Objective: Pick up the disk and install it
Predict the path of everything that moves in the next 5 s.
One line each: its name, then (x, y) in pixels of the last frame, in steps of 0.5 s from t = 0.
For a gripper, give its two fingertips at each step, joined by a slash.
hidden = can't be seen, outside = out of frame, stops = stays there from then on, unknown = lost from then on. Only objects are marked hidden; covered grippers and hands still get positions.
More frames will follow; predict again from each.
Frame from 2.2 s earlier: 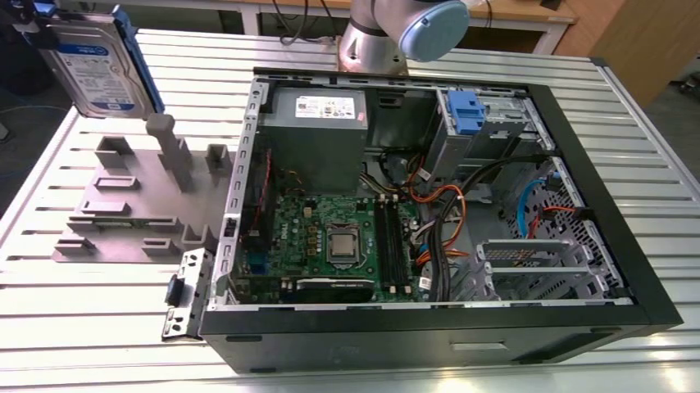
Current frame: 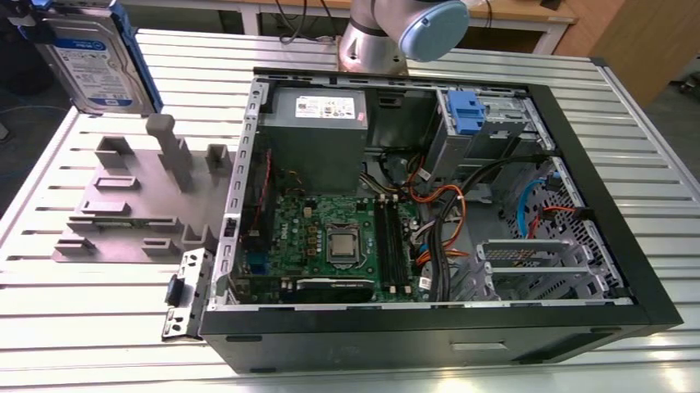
hard disk in blue caddy: (100, 62) (97, 60) (95, 56) (92, 50) (90, 45) (88, 41) (87, 38) (85, 32) (81, 24) (78, 17) (75, 12)
gripper: (58, 28)/(46, 41) (56, 26)/(45, 39) (53, 19)/(41, 32) (48, 11)/(36, 24) (43, 3)/(31, 15) outside/(27, 9) outside/(26, 8) outside outside outside outside

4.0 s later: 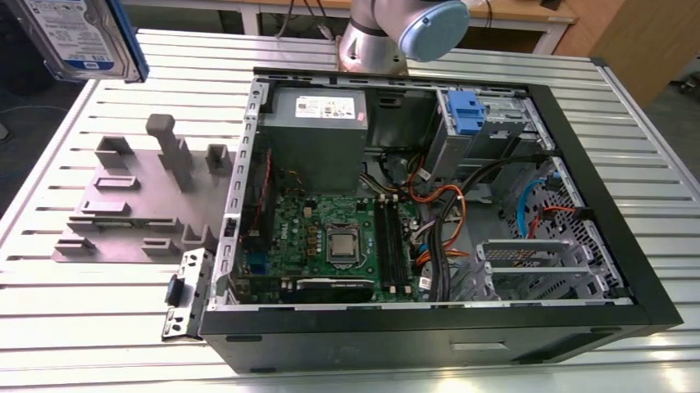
hard disk in blue caddy: (81, 24) (78, 17) (75, 12) (73, 8) stops

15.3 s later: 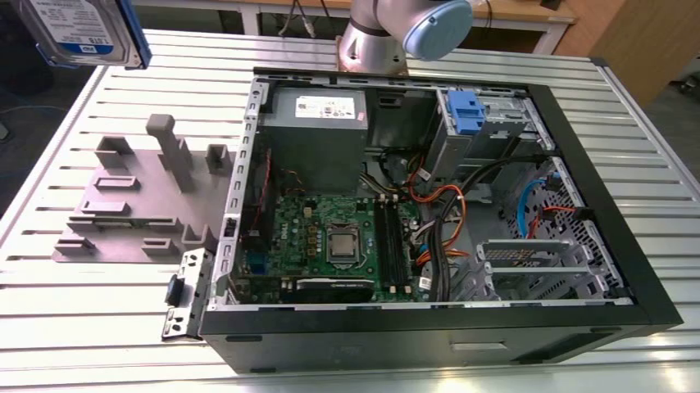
hard disk in blue caddy: (81, 9) (83, 9) (85, 9) (87, 9) (90, 9) (89, 11) (89, 14) (89, 15) stops

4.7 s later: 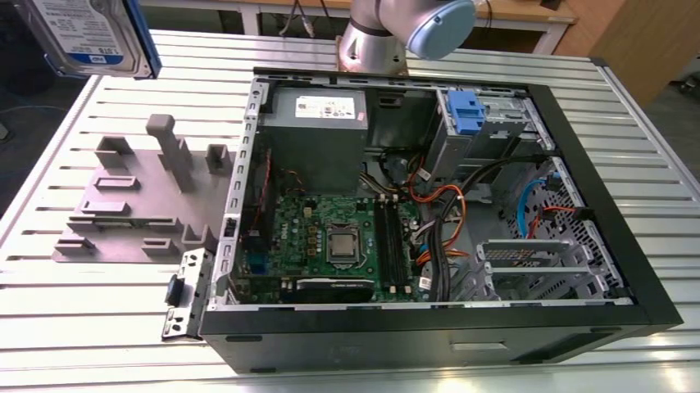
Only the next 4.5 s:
hard disk in blue caddy: (91, 19) (91, 19) (93, 20) (95, 20) (97, 20) (100, 20) (100, 20) (104, 20) stops

